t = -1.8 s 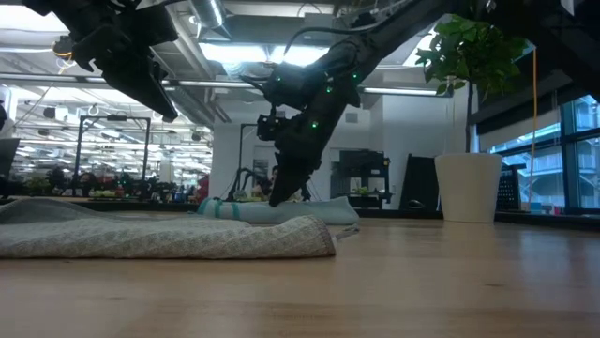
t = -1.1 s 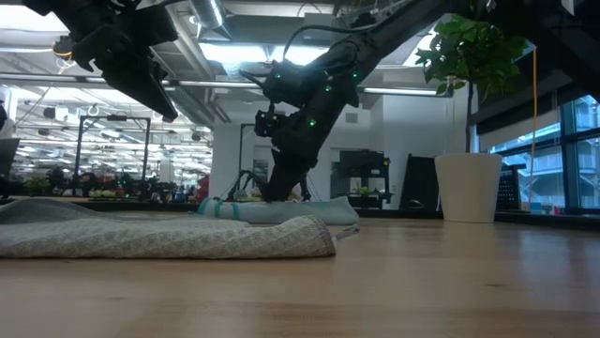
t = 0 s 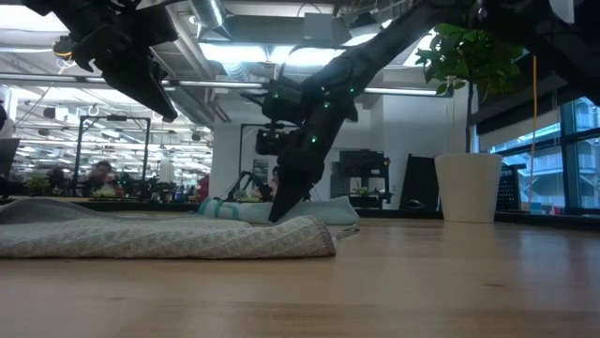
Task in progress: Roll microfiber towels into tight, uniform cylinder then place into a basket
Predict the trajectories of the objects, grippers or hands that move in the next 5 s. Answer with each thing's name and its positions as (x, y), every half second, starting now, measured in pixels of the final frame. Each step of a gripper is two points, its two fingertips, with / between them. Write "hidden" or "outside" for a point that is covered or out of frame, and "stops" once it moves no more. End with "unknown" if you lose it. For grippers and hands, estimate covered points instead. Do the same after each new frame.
light blue striped towel: (278, 211) (278, 211) (279, 211) (279, 210) (279, 209) (295, 179) (310, 149) (359, 130) (489, 88) (544, 45) hidden
robot's left gripper: (175, 117)/(173, 116) (174, 117)/(172, 116) (174, 117)/(172, 116) (174, 117)/(172, 116) (174, 117)/(172, 116) (174, 117)/(172, 116) (174, 117)/(172, 116) (175, 116)/(173, 115) (203, 74)/(201, 71) (203, 74)/(201, 71) (208, 43)/(203, 39)
robot's right gripper: (272, 218)/(274, 218) (271, 222)/(273, 222) (271, 223)/(273, 223) (271, 223)/(275, 224) (272, 224)/(274, 224) (275, 205)/(276, 205) (299, 154)/(299, 156) (347, 134)/(346, 136) (466, 91)/(461, 96) outside outside

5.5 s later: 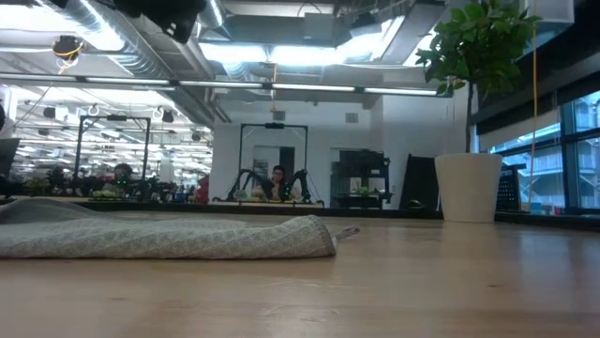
robot's left gripper: (201, 2)/outside outside outside outside outside outside outside outside (134, 93)/(128, 89) (62, 101)/(52, 95) (52, 76)/(41, 68)
robot's right gripper: outside outside outside outside outside outside outside outside (403, 25)/(399, 47) (310, 71)/(307, 87) (289, 109)/(287, 118)

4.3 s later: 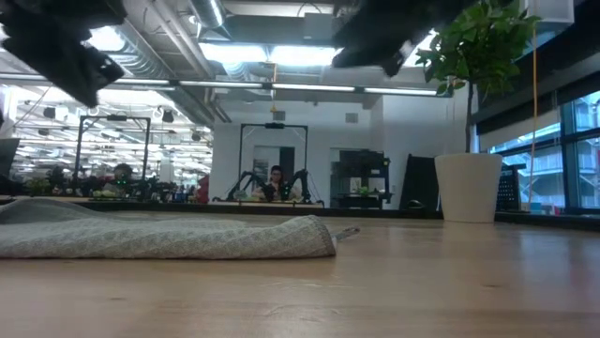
robot's left gripper: (93, 104)/(85, 100) (43, 88)/(32, 81) (9, 68)/outside outside outside outside outside outside outside outside outside
robot's right gripper: (335, 43)/(332, 62) (294, 108)/(291, 118) (289, 108)/(287, 118) (289, 110)/(287, 119) (288, 110)/(287, 119) (287, 112)/(287, 121) (287, 115)/(287, 123) stops

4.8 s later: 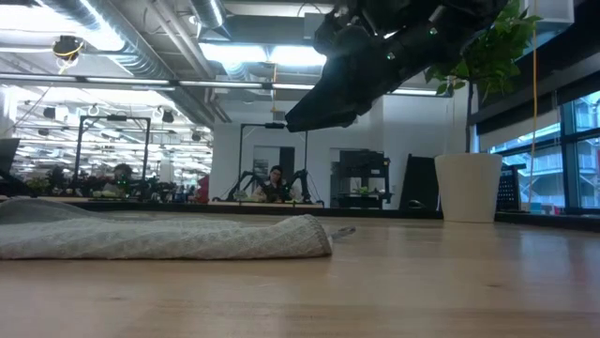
grey waffle-weave towel: (154, 233) (159, 233) (164, 232) stops
robot's right gripper: (287, 119)/(289, 127) (287, 119)/(288, 127) (287, 119)/(288, 127) (287, 118)/(288, 126) (287, 118)/(288, 126) (287, 118)/(288, 126) (286, 118)/(288, 125) (286, 116)/(287, 124) (286, 116)/(287, 124) (286, 116)/(287, 124) (267, 137)/(269, 146)

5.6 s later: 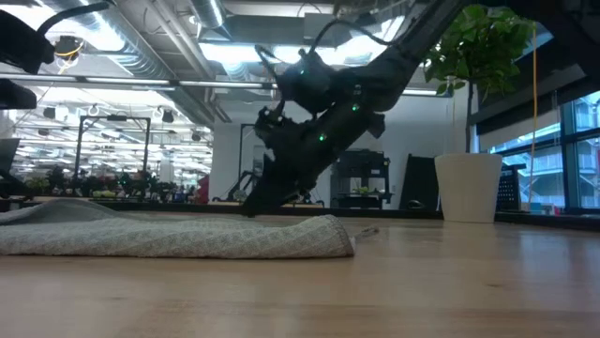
grey waffle-weave towel: (168, 233) (171, 232) (174, 231) (177, 221) (192, 176) (247, 145) (272, 134) (288, 140) (285, 165) (282, 189) (275, 198)
robot's left gripper: outside outside outside outside (107, 74)/(107, 74) (164, 28)/(164, 28) (201, 23)/(201, 23) (209, 51)/(209, 51) (192, 98)/(192, 98) (168, 133)/(168, 133) (124, 163)/(124, 163)
robot's right gripper: (242, 210)/(248, 213) (244, 222)/(248, 222) (249, 225)/(250, 225) (255, 188)/(255, 188) (287, 94)/(287, 94) (334, 51)/(334, 51) (360, 50)/(361, 50) (373, 66)/(373, 66) (381, 97)/(381, 97) (395, 152)/(395, 153) (420, 185)/(420, 185)

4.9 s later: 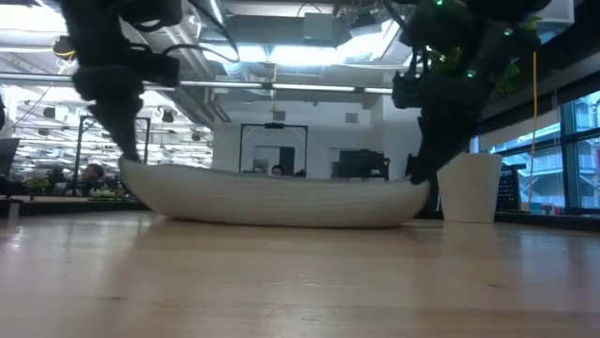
grey waffle-weave towel: (277, 197) (263, 199) (260, 201) (264, 198) (268, 196) (271, 198) (274, 199) (273, 210) (272, 217) (265, 217) (251, 219)
robot's left gripper: (135, 158)/(135, 158) (72, 163)/(72, 163) (131, 160)/(131, 160) (156, 150)/(156, 150) (172, 147)/(172, 147) (177, 161)/(177, 161) (178, 165)/(178, 165) (188, 163)/(191, 165) (197, 180)/(200, 181) (168, 216)/(170, 218) (143, 226)/(143, 227)
robot's right gripper: (413, 182)/(413, 182) (436, 177)/(436, 177) (399, 176)/(400, 176) (381, 167)/(381, 167) (382, 165)/(382, 165) (383, 167)/(383, 166) (377, 170)/(378, 170) (374, 170)/(380, 168) (355, 169)/(363, 175) (361, 209)/(368, 213) (364, 220)/(374, 221)

